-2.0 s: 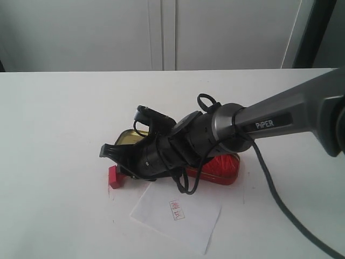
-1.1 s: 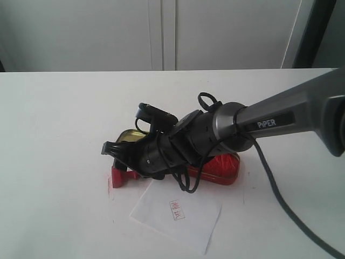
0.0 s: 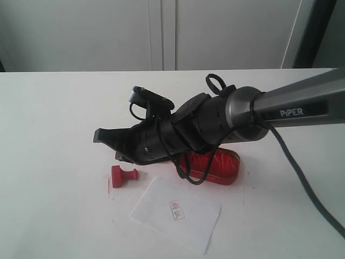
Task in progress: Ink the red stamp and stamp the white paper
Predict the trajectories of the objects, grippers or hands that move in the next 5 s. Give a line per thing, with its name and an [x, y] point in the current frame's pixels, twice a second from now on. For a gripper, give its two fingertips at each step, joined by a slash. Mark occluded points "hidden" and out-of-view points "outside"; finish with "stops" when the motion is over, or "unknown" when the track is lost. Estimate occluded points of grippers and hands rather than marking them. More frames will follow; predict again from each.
robot's right gripper: [117, 155]/[117, 155] [112, 157]/[112, 157] [146, 181]/[146, 181] [159, 181]/[159, 181] [161, 185]/[161, 185] [165, 182]/[165, 182] [190, 173]/[190, 173] [204, 170]/[204, 170] [215, 176]/[215, 176] [244, 173]/[244, 173] [262, 174]/[262, 174]

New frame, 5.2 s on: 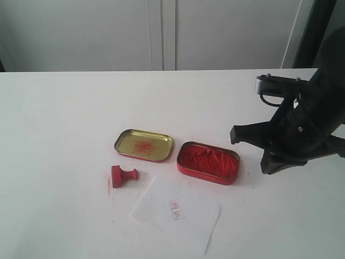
robot's right gripper: [263, 171]/[264, 171] [278, 158]/[278, 158] [293, 153]/[293, 153] [306, 180]/[306, 180] [339, 152]/[339, 152] outside outside outside outside outside outside

